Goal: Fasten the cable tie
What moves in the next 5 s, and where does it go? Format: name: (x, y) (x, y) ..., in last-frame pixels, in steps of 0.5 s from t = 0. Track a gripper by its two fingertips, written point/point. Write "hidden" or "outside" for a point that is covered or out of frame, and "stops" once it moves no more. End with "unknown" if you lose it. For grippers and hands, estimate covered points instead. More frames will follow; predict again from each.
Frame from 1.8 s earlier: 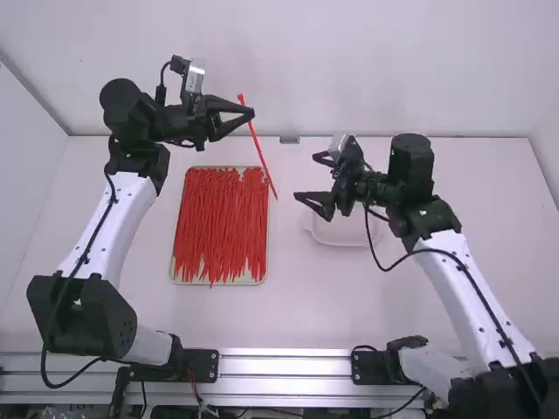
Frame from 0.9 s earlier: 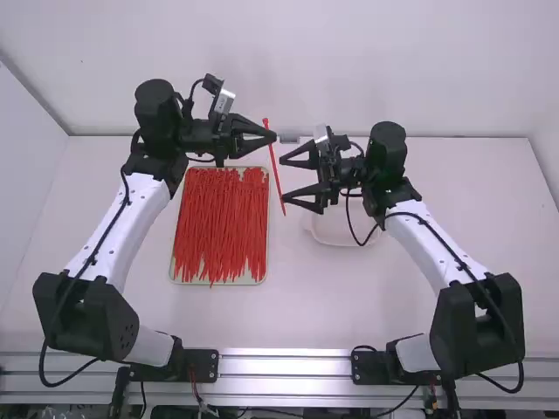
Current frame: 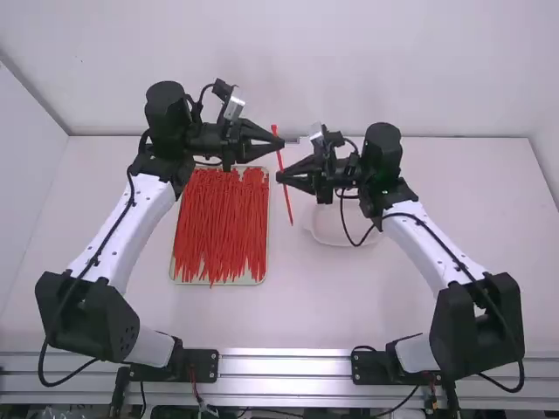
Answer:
red cable tie: (283, 175) (283, 171) (282, 166) (281, 162) (277, 157) (270, 153) (264, 148) (255, 142) (248, 139) (250, 143) (261, 161)
robot's left gripper: (284, 143)/(284, 143) (284, 118)/(283, 149) (283, 120)/(283, 136) (283, 116)/(283, 128) (283, 118)/(283, 124) (283, 121)/(283, 121) (276, 114)/(276, 114) (251, 101)/(251, 101) (240, 96)/(240, 96) (246, 94)/(246, 94) (257, 107)/(257, 107)
robot's right gripper: (278, 177)/(278, 177) (277, 173)/(277, 173) (277, 165)/(277, 165) (274, 163)/(274, 163) (274, 161)/(274, 161) (273, 161)/(273, 161) (273, 171)/(277, 148) (277, 173)/(284, 142) (285, 177)/(291, 138) (289, 195)/(287, 147) (290, 209)/(288, 168)

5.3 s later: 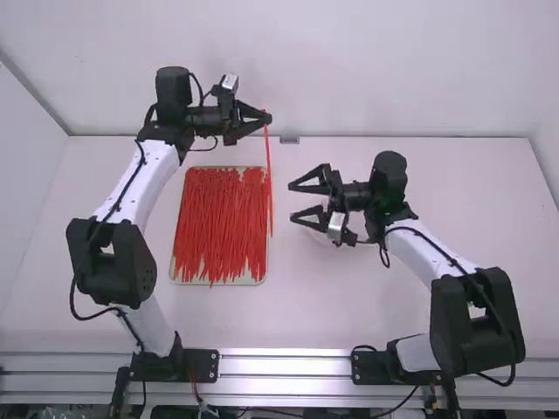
red cable tie: (268, 173) (273, 178) (278, 184) (280, 185) (280, 185) (280, 179) (279, 173) (278, 171) (277, 158) (276, 150) (273, 153)
robot's left gripper: (271, 118)/(271, 118) (277, 131)/(277, 131) (280, 130)/(280, 130) (280, 130)/(280, 130) (280, 130)/(280, 130) (280, 130)/(280, 130) (281, 132)/(281, 132) (281, 132)/(281, 132) (282, 127)/(282, 127) (283, 118)/(283, 118) (282, 129)/(282, 129)
robot's right gripper: (291, 218)/(290, 188) (287, 223)/(286, 202) (280, 227)/(279, 207) (280, 222)/(279, 213) (278, 218)/(278, 213) (275, 215)/(275, 215) (276, 207)/(276, 207) (269, 207)/(269, 207) (268, 187)/(268, 187) (274, 157)/(274, 157) (262, 162)/(262, 162)

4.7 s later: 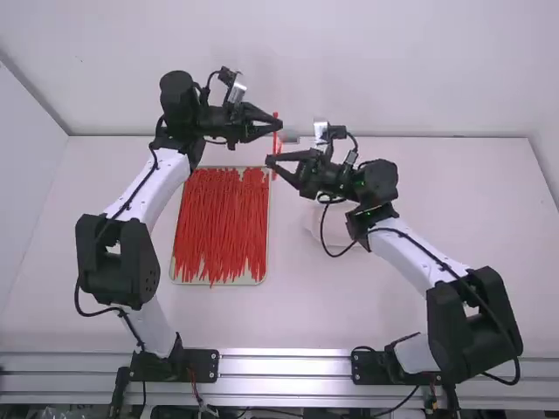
robot's left gripper: (282, 123)/(282, 123) (282, 131)/(282, 131) (280, 131)/(280, 131) (280, 135)/(280, 135) (281, 138)/(281, 138) (281, 139)/(281, 139) (282, 139)/(282, 139) (284, 141)/(284, 141) stops

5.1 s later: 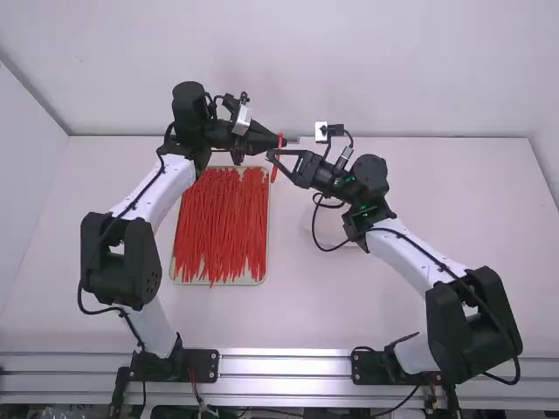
robot's right gripper: (269, 153)/(269, 153) (270, 152)/(270, 152) (271, 149)/(271, 149) (276, 147)/(276, 147) (276, 143)/(276, 143) (273, 153)/(273, 153) (274, 150)/(274, 150) (275, 148)/(275, 148) (275, 147)/(275, 147) (276, 148)/(276, 148) (271, 148)/(271, 148)

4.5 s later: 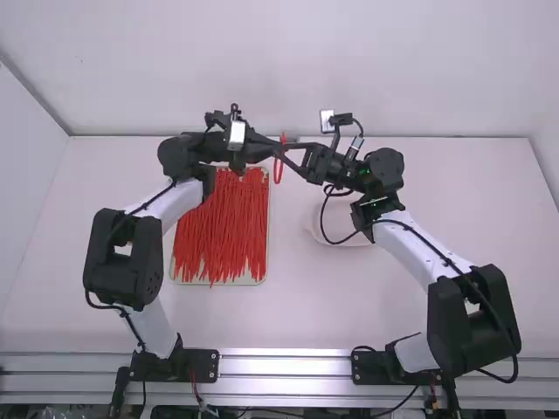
red cable tie: (279, 159) (276, 157) (272, 155) (269, 153) (267, 156) (269, 160) (271, 159) (265, 160) (264, 163) (269, 169) (275, 175)
robot's left gripper: (287, 149)/(287, 149) (280, 144)/(280, 144) (277, 140)/(277, 140) (277, 138)/(277, 138) (276, 137)/(276, 137) (280, 145)/(280, 145) (281, 147)/(281, 147) (274, 146)/(274, 146) (271, 151)/(271, 151) (284, 161)/(284, 161) (284, 165)/(284, 165)
robot's right gripper: (276, 148)/(276, 148) (271, 148)/(271, 148) (272, 146)/(273, 145) (270, 147)/(271, 146) (262, 152)/(262, 152) (267, 150)/(267, 150) (270, 151)/(270, 151) (274, 155)/(275, 153) (280, 148)/(281, 145) (282, 142)/(283, 139) (282, 141)/(282, 141)

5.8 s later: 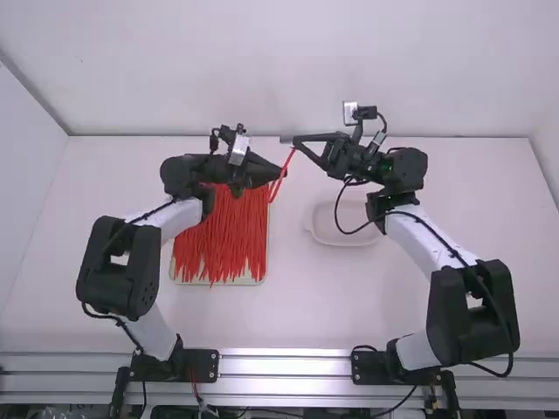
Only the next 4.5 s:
red cable tie: (280, 178) (285, 177) (289, 176) (290, 172) (292, 171) (283, 153) (277, 134) (287, 127) (287, 124) (287, 121)
robot's left gripper: (286, 174)/(286, 174) (285, 183)/(285, 183) (284, 191)/(284, 191) (284, 191)/(284, 191) (284, 196)/(284, 196) (270, 191)/(270, 191) (266, 160)/(266, 160) (278, 163)/(278, 163) (279, 159)/(279, 159) (279, 157)/(279, 157)
robot's right gripper: (296, 139)/(296, 139) (304, 135)/(304, 135) (311, 132)/(311, 132) (313, 123)/(313, 123) (316, 117)/(316, 115) (331, 121)/(332, 106) (298, 144)/(303, 130) (274, 154)/(280, 133) (275, 146)/(277, 139) (276, 142)/(276, 142)

